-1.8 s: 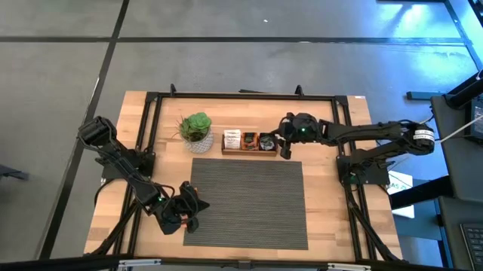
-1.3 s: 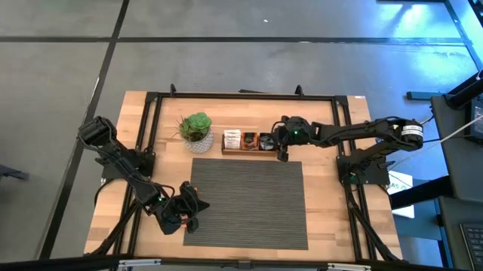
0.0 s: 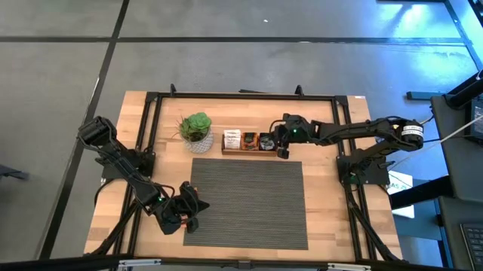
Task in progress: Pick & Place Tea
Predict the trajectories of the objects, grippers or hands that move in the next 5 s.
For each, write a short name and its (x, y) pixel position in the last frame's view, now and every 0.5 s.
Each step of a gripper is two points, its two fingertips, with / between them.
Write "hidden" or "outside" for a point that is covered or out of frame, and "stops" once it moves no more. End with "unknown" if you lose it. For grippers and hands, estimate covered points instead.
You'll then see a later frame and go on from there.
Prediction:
robot's left gripper: (209, 206)/(210, 206) (209, 207)/(209, 207) (209, 207)/(209, 207) (209, 207)/(209, 208) (209, 207)/(209, 207) (209, 207)/(209, 207) (206, 214)/(206, 214) (197, 223)/(197, 223) (194, 222)/(194, 222) (191, 209)/(191, 209) (191, 206)/(192, 207)
robot's right gripper: (269, 139)/(270, 134) (269, 136)/(269, 136) (272, 133)/(272, 133) (275, 134)/(275, 134) (274, 136)/(274, 136) (273, 138)/(273, 137) (267, 146)/(268, 141) (247, 179)/(246, 173) (219, 193)/(217, 187) (200, 191)/(200, 185) (200, 186)/(201, 179)

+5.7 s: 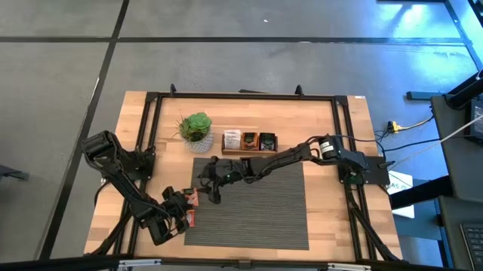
orange tea packet: (190, 197) (190, 198) (190, 198) (190, 198) (190, 198) (190, 198) (190, 199) (190, 199) (212, 184) (233, 169) (250, 148)
robot's left gripper: (191, 207)/(191, 208) (191, 207)/(191, 208) (191, 208)/(191, 209) (191, 208)/(192, 208) (191, 208)/(192, 208) (192, 208)/(192, 208) (192, 207)/(192, 208) (191, 209)/(191, 210) (197, 217)/(197, 217) (200, 221)/(200, 221) (207, 213)/(208, 213)
robot's right gripper: (197, 190)/(198, 178) (194, 190)/(197, 180) (194, 191)/(196, 182) (193, 191)/(195, 186) (192, 191)/(193, 186) (192, 193)/(195, 184) (191, 194)/(192, 190) (192, 193)/(192, 192) (197, 183)/(197, 183) (233, 165)/(233, 165) (258, 148)/(258, 148)

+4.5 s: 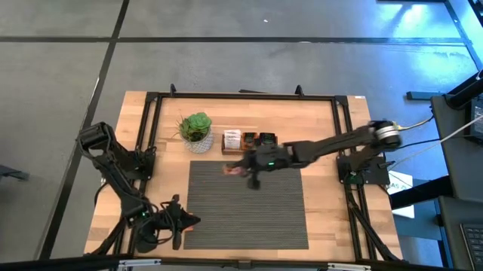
orange tea packet: (233, 169) (250, 148) (251, 143) stops
robot's left gripper: (200, 221)/(200, 221) (207, 213)/(208, 213) (209, 215)/(209, 216) (209, 217)/(209, 217) (200, 230)/(200, 230) (189, 232)/(189, 232) (176, 230)/(176, 230) (174, 227)/(174, 227) (179, 230)/(179, 230) (178, 229)/(179, 229) (183, 224)/(184, 224)
robot's right gripper: (233, 165)/(233, 165) (258, 148)/(258, 148) (254, 144)/(254, 144) (253, 147)/(253, 146) (247, 144)/(250, 135) (226, 191)/(224, 180) (207, 215)/(203, 204) (194, 224)/(191, 213) (190, 216)/(188, 205) (192, 217)/(193, 208) (198, 215)/(200, 207)

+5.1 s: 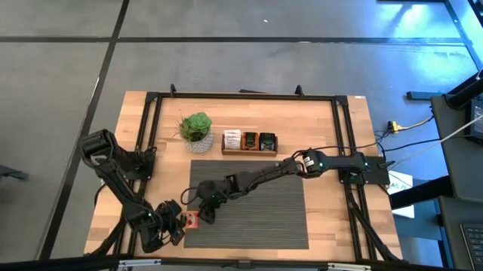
orange tea packet: (189, 219) (191, 217) (192, 216) (199, 212) (213, 201) (227, 190) (235, 183) stops
robot's left gripper: (184, 224)/(184, 224) (187, 221)/(187, 222) (188, 220)/(188, 221) (190, 219)/(190, 220) (195, 219)/(195, 219) (203, 215)/(203, 215) (220, 195)/(222, 200) (236, 182)/(238, 190) (237, 179)/(238, 187) (236, 179)/(236, 180) (234, 182)/(234, 182)
robot's right gripper: (198, 215)/(201, 207) (197, 216)/(199, 209) (198, 213)/(198, 212) (200, 207)/(200, 206) (215, 201)/(215, 201) (231, 187)/(231, 187) (249, 181)/(249, 181) (245, 181)/(245, 181) (244, 178)/(244, 178) (243, 182)/(243, 181) (245, 191)/(246, 179)

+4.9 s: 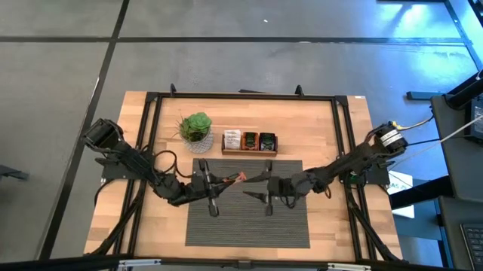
orange tea packet: (234, 178) (239, 193) (241, 189) (249, 177) (257, 166) (254, 154) (251, 142) stops
robot's left gripper: (235, 179)/(235, 179) (238, 194)/(238, 194) (241, 190)/(241, 190) (241, 190)/(241, 191) (227, 195)/(226, 204) (224, 201)/(223, 210) (224, 201)/(223, 210) (224, 201)/(223, 210) (224, 199)/(223, 208) (227, 193)/(226, 201) (217, 167)/(216, 175)
robot's right gripper: (242, 191)/(243, 181) (252, 193)/(250, 180) (248, 193)/(246, 185) (246, 185)/(245, 184) (262, 164)/(262, 164) (258, 145)/(258, 145) (254, 145)/(254, 145) (254, 147)/(254, 147) (255, 140)/(257, 133) (276, 172)/(275, 163) (293, 161)/(293, 153)

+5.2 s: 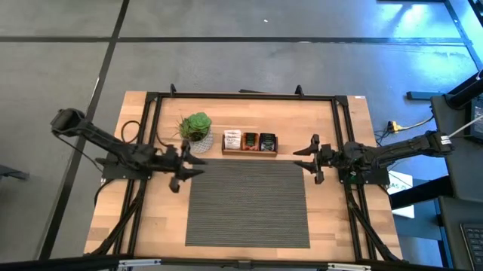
robot's left gripper: (208, 164)/(206, 171) (195, 155)/(194, 162) (190, 147)/(189, 154) stops
robot's right gripper: (294, 162)/(293, 153) (293, 156)/(294, 148) (298, 156)/(298, 148) (303, 155)/(303, 147) stops

